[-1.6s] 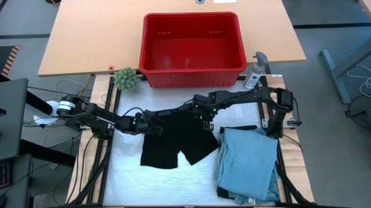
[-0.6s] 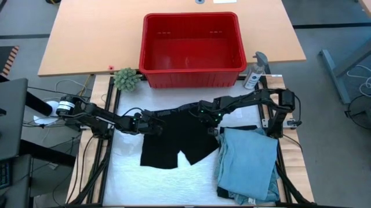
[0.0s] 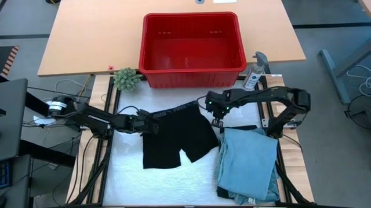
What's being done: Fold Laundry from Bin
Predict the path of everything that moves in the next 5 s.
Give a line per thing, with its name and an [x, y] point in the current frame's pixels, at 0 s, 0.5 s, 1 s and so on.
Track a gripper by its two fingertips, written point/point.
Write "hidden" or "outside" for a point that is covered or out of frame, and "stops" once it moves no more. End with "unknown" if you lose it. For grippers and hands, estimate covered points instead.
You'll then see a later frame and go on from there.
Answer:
robot's left gripper: [152, 123]/[152, 123] [147, 116]/[149, 116] [134, 119]/[142, 120] [134, 118]/[143, 117] [140, 121]/[149, 121] [142, 121]/[144, 121] [143, 122]/[143, 122] [144, 123]/[144, 123] stops
robot's right gripper: [214, 117]/[215, 116] [210, 111]/[210, 110] [207, 119]/[209, 114] [206, 127]/[207, 121] [206, 124]/[208, 118] [194, 110]/[195, 107] [185, 133]/[185, 133] [156, 154]/[156, 150] [145, 173]/[143, 162] [150, 172]/[149, 162] [155, 162]/[155, 161]

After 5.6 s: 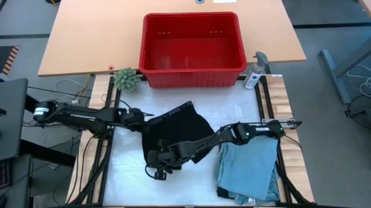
black boxer shorts: [177, 137] [170, 139] [165, 141] [154, 140] [154, 140] [157, 140] [159, 139] [160, 139] [162, 138] stops
robot's left gripper: [145, 128]/[145, 128] [136, 125]/[136, 125] [134, 125]/[134, 125] [124, 116]/[124, 116] [127, 118]/[127, 118] [134, 119]/[134, 119] [140, 118]/[140, 118] [144, 116]/[144, 116] [151, 119]/[151, 119] [152, 117]/[153, 117] [149, 116]/[157, 119]
robot's right gripper: [153, 161]/[153, 161] [147, 167]/[147, 167] [143, 169]/[143, 169] [138, 166]/[138, 166] [135, 164]/[136, 163] [144, 157]/[144, 157] [156, 151]/[156, 151] [167, 146]/[167, 146] [169, 149]/[169, 149] stops

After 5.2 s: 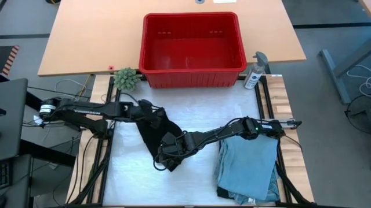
robot's left gripper: [150, 116]/[159, 119] [152, 125]/[156, 129] [150, 127]/[152, 129] [147, 128]/[147, 128] stops
robot's right gripper: [171, 149]/[171, 148] [171, 147]/[171, 147] [171, 145]/[172, 144] [177, 143]/[178, 143] [189, 141]/[191, 139] [179, 142]/[184, 136] [168, 120]/[172, 114] [166, 116]/[171, 111] [166, 116]/[169, 112] [162, 110]/[162, 110] [164, 100]/[166, 99]

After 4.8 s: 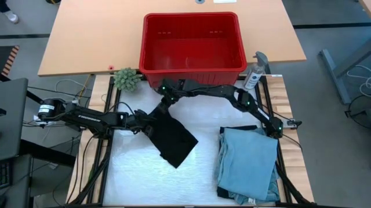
robot's right gripper: [162, 103]/[162, 102] [165, 101]/[167, 99] [178, 138]/[179, 134] [179, 165]/[178, 160] [180, 166]/[180, 156] [181, 161]/[181, 154] [182, 159]/[182, 159] [180, 169]/[180, 169] [180, 180]/[180, 173] [184, 155]/[184, 147] [183, 155]/[184, 147]

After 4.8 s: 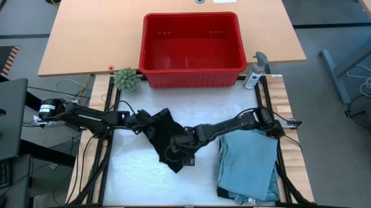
robot's left gripper: [153, 127]/[153, 127] [153, 127]/[153, 127] [153, 127]/[153, 127] [153, 126]/[153, 126] [153, 126]/[153, 126] [153, 125]/[153, 125] [153, 125]/[153, 125] [153, 124]/[153, 124] [153, 124]/[153, 124] [161, 127]/[161, 127] [173, 142]/[172, 146]
robot's right gripper: [183, 154]/[184, 146] [183, 154]/[183, 146] [186, 147]/[186, 146] [194, 139]/[195, 138] [197, 148]/[198, 144] [180, 130]/[182, 123] [166, 119]/[169, 114] [167, 121]/[168, 117] [165, 110]/[165, 110] [173, 114]/[173, 111] [214, 130]/[214, 125]

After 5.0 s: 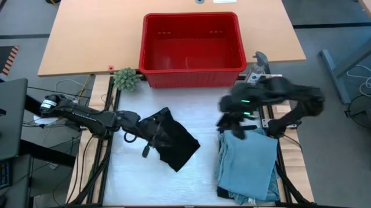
robot's left gripper: [173, 142]/[172, 146] [169, 149]/[164, 155] [178, 161]/[170, 169] [181, 161]/[174, 170] [181, 164]/[174, 172] [179, 162]/[175, 169] [177, 164]/[177, 164] [175, 166]/[175, 166] [170, 167]/[170, 167] [168, 166]/[168, 166] [168, 165]/[168, 165]
robot's right gripper: [214, 130]/[214, 125] [247, 131]/[247, 127] [245, 144]/[246, 138] [247, 143]/[248, 137] [247, 143]/[248, 137] [247, 143]/[247, 138] [242, 134]/[244, 129] [207, 121]/[207, 121] [181, 133]/[181, 133] [171, 134]/[171, 134] [175, 136]/[175, 136]

